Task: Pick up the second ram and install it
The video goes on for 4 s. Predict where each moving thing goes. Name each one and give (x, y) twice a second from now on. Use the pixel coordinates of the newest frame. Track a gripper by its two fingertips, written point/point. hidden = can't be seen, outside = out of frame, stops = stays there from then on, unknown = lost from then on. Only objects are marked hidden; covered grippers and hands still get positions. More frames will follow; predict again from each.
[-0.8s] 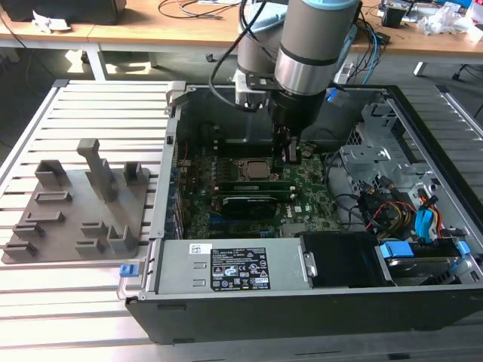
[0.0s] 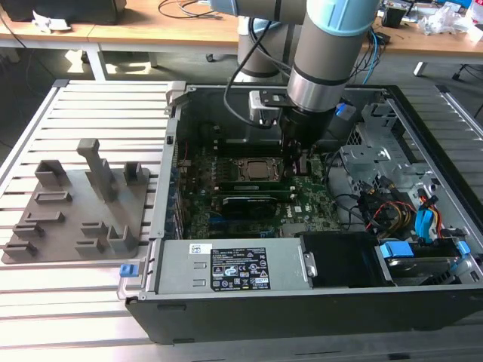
gripper: (274, 186)/(274, 186) (273, 190)/(274, 190) (271, 188)/(271, 188) (249, 188)/(249, 188) (229, 189)/(229, 189) (229, 189)/(229, 189) (241, 186)/(241, 186) (251, 181)/(251, 181) (252, 171)/(252, 171)

